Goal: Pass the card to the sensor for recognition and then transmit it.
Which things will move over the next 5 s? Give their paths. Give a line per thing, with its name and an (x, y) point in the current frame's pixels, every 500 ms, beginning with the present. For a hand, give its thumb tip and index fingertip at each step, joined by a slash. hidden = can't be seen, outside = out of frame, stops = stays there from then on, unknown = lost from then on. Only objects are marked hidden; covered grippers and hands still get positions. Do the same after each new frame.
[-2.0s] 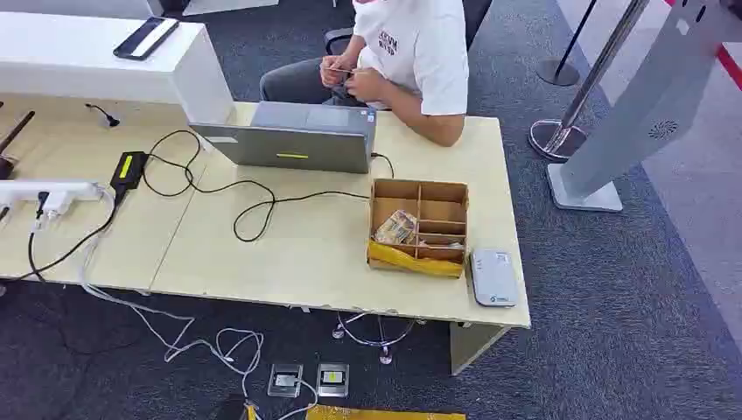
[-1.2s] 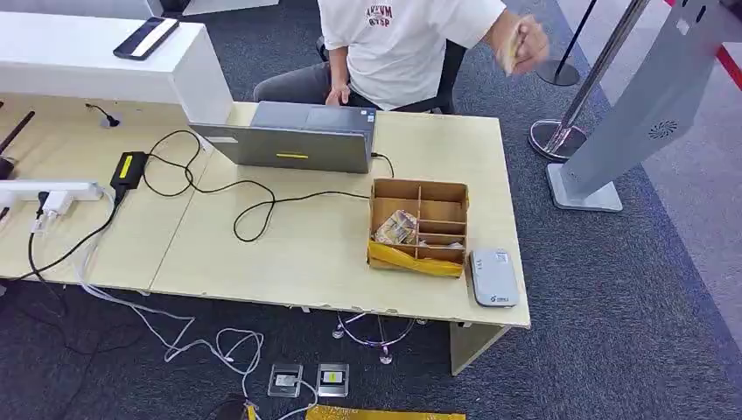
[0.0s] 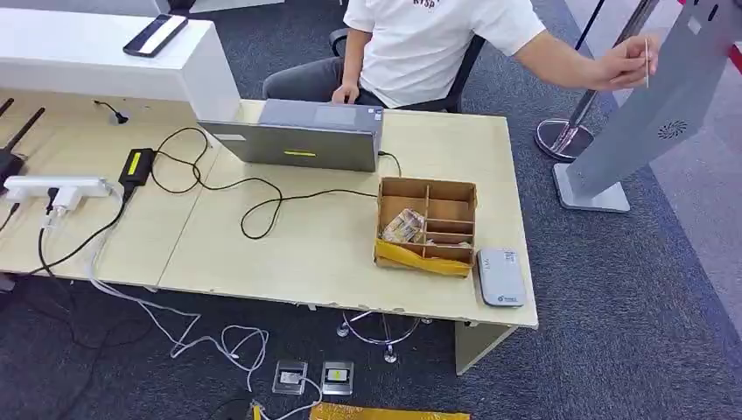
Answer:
yellow printed card: (647, 63) (620, 48) (620, 16) (625, 19) (606, 38) (550, 81) (522, 92) (513, 81) (507, 77) (517, 103) (537, 161)
robot hand: outside outside outside outside (629, 62)/(657, 5) (557, 95)/(565, 11) (524, 99)/(522, 29) (518, 85)/(512, 54) (515, 78)/(506, 70) (523, 106)/(516, 97) (543, 162)/(537, 153)
human hand on the left: (354, 100)/(345, 106) (349, 100)/(340, 106) (354, 99)/(344, 104) (351, 99)/(341, 104) (349, 99)/(340, 104) (349, 99)/(340, 104) (349, 99)/(340, 104) (349, 99)/(340, 104) (352, 97)/(342, 103) (347, 67)/(335, 82) (342, 41)/(334, 49)
human hand on the right: (643, 46)/(655, 49) (613, 42)/(627, 31) (612, 15)/(630, 12) (609, 19)/(627, 10) (585, 36)/(602, 27) (530, 74)/(542, 72) (477, 89)/(488, 90) (426, 88)/(438, 91) (374, 86)/(376, 95) (376, 96)/(372, 104) (379, 94)/(376, 104)

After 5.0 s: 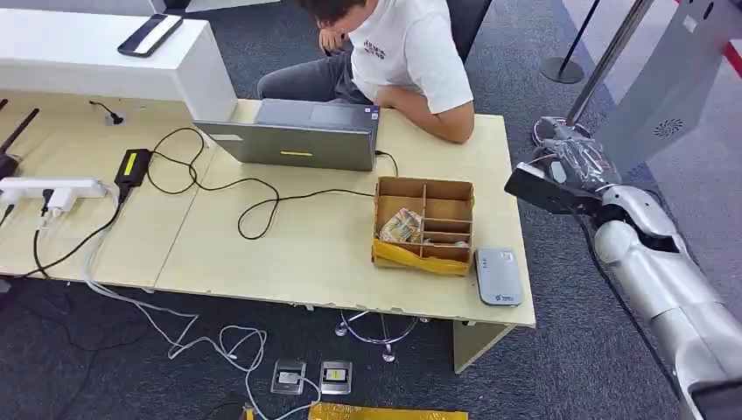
yellow printed card: (537, 161) (535, 192) (535, 220) (536, 239) (533, 252) (530, 266) (516, 266) (501, 268) (497, 275) stops
robot hand: (543, 162)/(537, 153) (543, 193)/(535, 185) (543, 222)/(533, 214) (543, 241)/(533, 233) (539, 255)/(529, 247) (534, 268)/(525, 261) (521, 268)/(510, 261) (508, 270)/(499, 262) (500, 278)/(491, 271) (494, 281)/(485, 275) (493, 279)/(483, 272)
human hand on the left: (342, 41)/(334, 49) (343, 40)/(335, 49) (344, 40)/(335, 49) (343, 41)/(334, 49) (326, 67)/(312, 77) (310, 93)/(290, 104) (312, 107)/(290, 122) (312, 107)/(290, 122) (312, 100)/(290, 112) (329, 100)/(315, 105) (331, 101)/(319, 103)
human hand on the right: (379, 94)/(376, 104) (380, 93)/(377, 104) (381, 93)/(378, 104) (380, 93)/(377, 104) (380, 93)/(377, 104) (380, 93)/(377, 104) (381, 93)/(378, 104) (381, 93)/(378, 104) (381, 93)/(378, 104) (381, 93)/(378, 104) (354, 61)/(349, 72)

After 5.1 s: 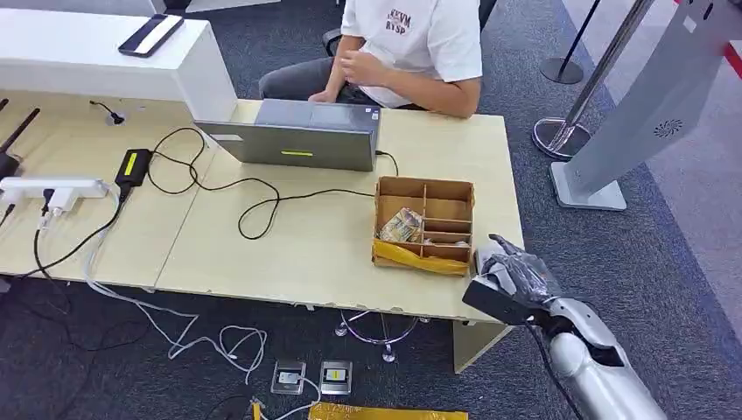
yellow printed card: (492, 275) (533, 167) (555, 100) (540, 64) (458, 108) (421, 154) stops
robot hand: (493, 278)/(482, 271) (540, 169)/(532, 160) (565, 100)/(558, 91) (545, 68)/(536, 61) (510, 121)/(503, 66) (508, 128)/(508, 64) (458, 133)/(479, 55) (444, 222)/(456, 151) (445, 243)/(452, 175) (446, 265)/(448, 198) (441, 276)/(441, 210)
human hand on the right: (347, 53)/(342, 64) (465, 10)/(445, 16) (563, 81)/(525, 123) (553, 55)/(531, 84) (466, 97)/(443, 108) (422, 137)/(429, 162) (424, 149)/(430, 164) stops

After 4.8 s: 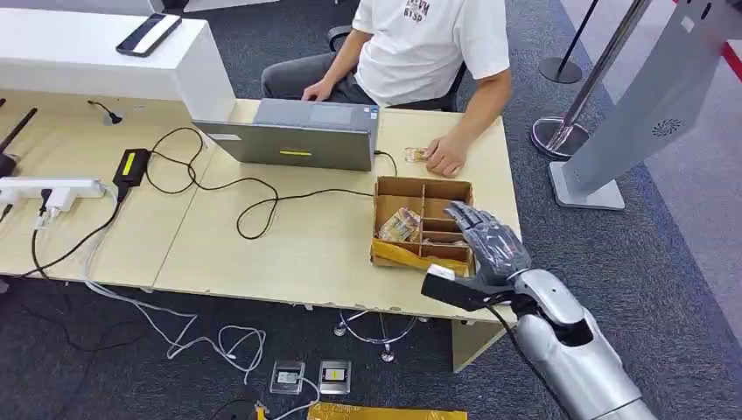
yellow printed card: (438, 242) (438, 242) (438, 242) (438, 242) (438, 242) (439, 246) (441, 242) (443, 235) (468, 196) (500, 152) (510, 150)
robot hand: (445, 276)/(445, 209) (435, 275)/(435, 211) (439, 281)/(435, 218) (439, 280)/(437, 219) (441, 279)/(438, 219) (446, 260)/(444, 232) (449, 246)/(446, 228) (450, 234)/(447, 219) (475, 194)/(468, 183) (506, 151)/(496, 142) (517, 144)/(508, 137)
human hand on the right: (424, 154)/(428, 166) (423, 154)/(428, 166) (423, 155)/(427, 166) (423, 155)/(428, 166) (432, 154)/(433, 163) (434, 154)/(434, 162) (433, 152)/(434, 160) (433, 149)/(436, 157) (451, 150)/(461, 162) (483, 148)/(498, 155) (506, 149)/(514, 146)

